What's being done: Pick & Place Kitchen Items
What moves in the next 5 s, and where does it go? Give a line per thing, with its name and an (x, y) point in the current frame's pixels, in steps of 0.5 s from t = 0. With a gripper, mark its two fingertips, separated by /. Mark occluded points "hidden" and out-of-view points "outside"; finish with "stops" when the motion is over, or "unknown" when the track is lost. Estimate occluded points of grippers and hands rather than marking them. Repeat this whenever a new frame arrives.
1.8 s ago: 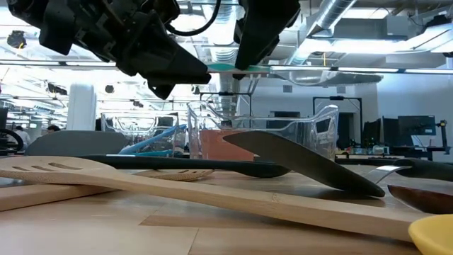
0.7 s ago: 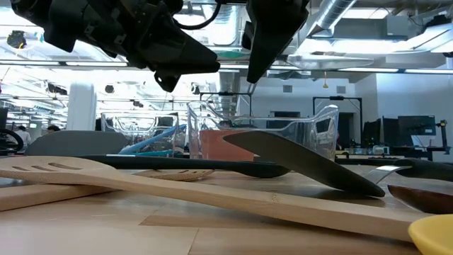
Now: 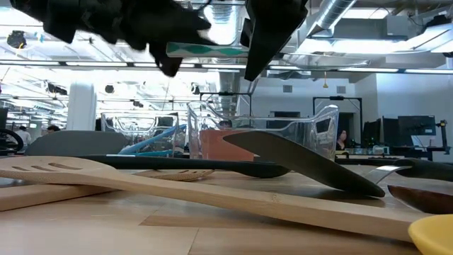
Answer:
knife with teal patterned handle: (269, 55) (269, 51) (250, 54) (222, 55) (210, 61) (212, 83) (218, 113) (227, 127) (230, 132) hidden hidden
robot's left gripper: (217, 40)/(210, 22) (158, 11)/outside (113, 5)/(112, 4) (103, 12)/(103, 11) (110, 22)/(109, 21) stops
robot's right gripper: (251, 78)/(251, 78) (263, 79)/(263, 79) (227, 59)/(227, 60) (203, 63)/(203, 64) (196, 54)/(197, 54) (204, 74)/(204, 74) (207, 108)/(207, 108) (217, 123)/(217, 123) (215, 127)/(216, 127) (222, 132)/(223, 133) (221, 131)/(223, 132)

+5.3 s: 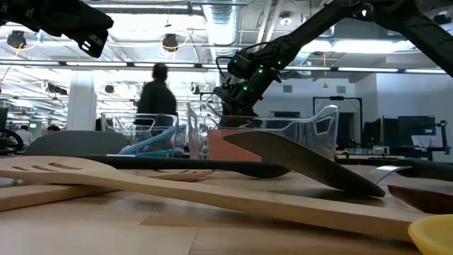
robot's left gripper: (111, 22)/(111, 22) (111, 21)/(111, 21) (111, 20)/(111, 20) (111, 20)/(111, 19) (111, 20)/(111, 19) (119, 5)/(119, 5) (168, 17)/(168, 17) outside outside (253, 21)/(253, 20) (211, 84)/(211, 84)
robot's right gripper: (219, 129)/(222, 131) (228, 77)/(229, 78) (238, 45)/(238, 45) (245, 37)/(245, 37) (262, 11)/(262, 11) (301, 18)/(301, 18) (335, 14)/(335, 14) (359, 12)/(359, 12) (365, 10)/(365, 10) (364, 13)/(364, 13) (364, 17)/(364, 17)

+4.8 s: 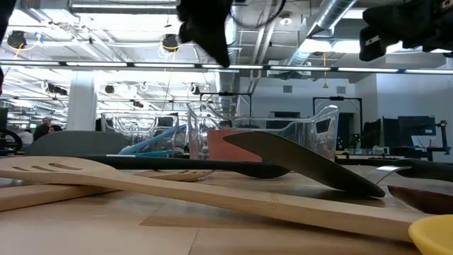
black slotted serving spoon: (183, 165) (183, 165) (183, 165) (183, 165) (183, 165) (183, 165) (183, 165) (181, 164) (178, 163) (179, 112) (179, 51)
slotted wooden spoon: (205, 194) (205, 194) (205, 194) (205, 194) (205, 194) (205, 194) (206, 194) (210, 194) (216, 195) (215, 196) (212, 196)
robot's left gripper: (225, 69)/(225, 69) (209, 83)/(209, 83) (207, 116)/(207, 116) (178, 140)/(181, 137) (162, 154)/(167, 152) (131, 172)/(134, 172) (136, 171)/(140, 172) (129, 183)/(134, 183) (129, 183)/(131, 183) (125, 134)/(125, 131) (159, 63)/(160, 58)
robot's right gripper: (364, 14)/(364, 14) (358, 25)/(358, 25) (358, 30)/(358, 30) (358, 32)/(358, 32) stops

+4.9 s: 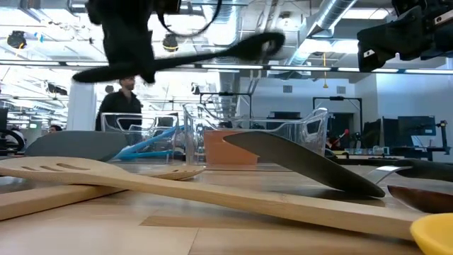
black slotted serving spoon: (180, 61) (173, 11) (178, 9) (183, 40) (171, 89) (149, 116) (140, 130) (140, 143) stops
robot's left gripper: (153, 77)/(153, 71) (176, 19)/(177, 15) (179, 20)/(181, 18) (172, 56)/(175, 56) (160, 103)/(163, 102) (140, 127)/(144, 127) (131, 141)/(135, 140) (133, 140)/(140, 139) (139, 127)/(145, 125) (146, 95)/(151, 90) (165, 61)/(166, 59)

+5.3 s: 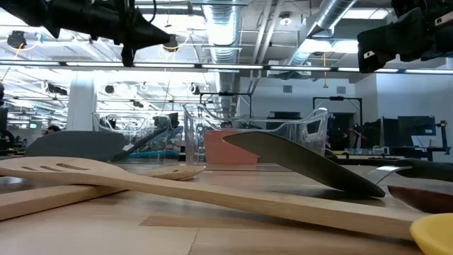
robot's left gripper: (170, 38)/(170, 38) (168, 23)/(168, 23) outside outside outside outside outside outside stops
robot's right gripper: (359, 37)/(359, 37) (359, 37)/(359, 37) (358, 37)/(358, 37) (358, 36)/(358, 36) (358, 36)/(358, 36) (349, 32)/(349, 32) (342, 30)/(342, 30) (341, 57)/(341, 57) (363, 68)/(363, 68) (367, 106)/(359, 108) (404, 146)/(371, 152)

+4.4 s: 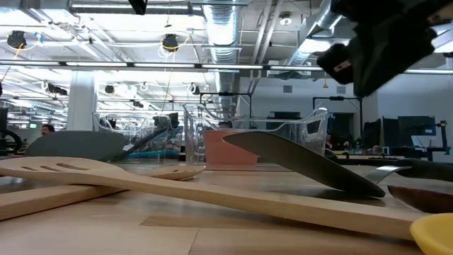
metal turner with black handle: (343, 167) (343, 167) (343, 167) (341, 167) (341, 157) (321, 100) (290, 42) (262, 25) (234, 9) (221, 3) (217, 19)
robot's right gripper: (363, 96)/(359, 97) (388, 136)/(361, 141) (439, 191)/(397, 188) (427, 189)/(403, 187) (432, 186)/(407, 185) (411, 125)/(389, 129) (322, 42)/(308, 49) (261, 6)/(254, 13) (247, 16)/(244, 21) (231, 14)/(230, 18) (224, 26)/(224, 29)

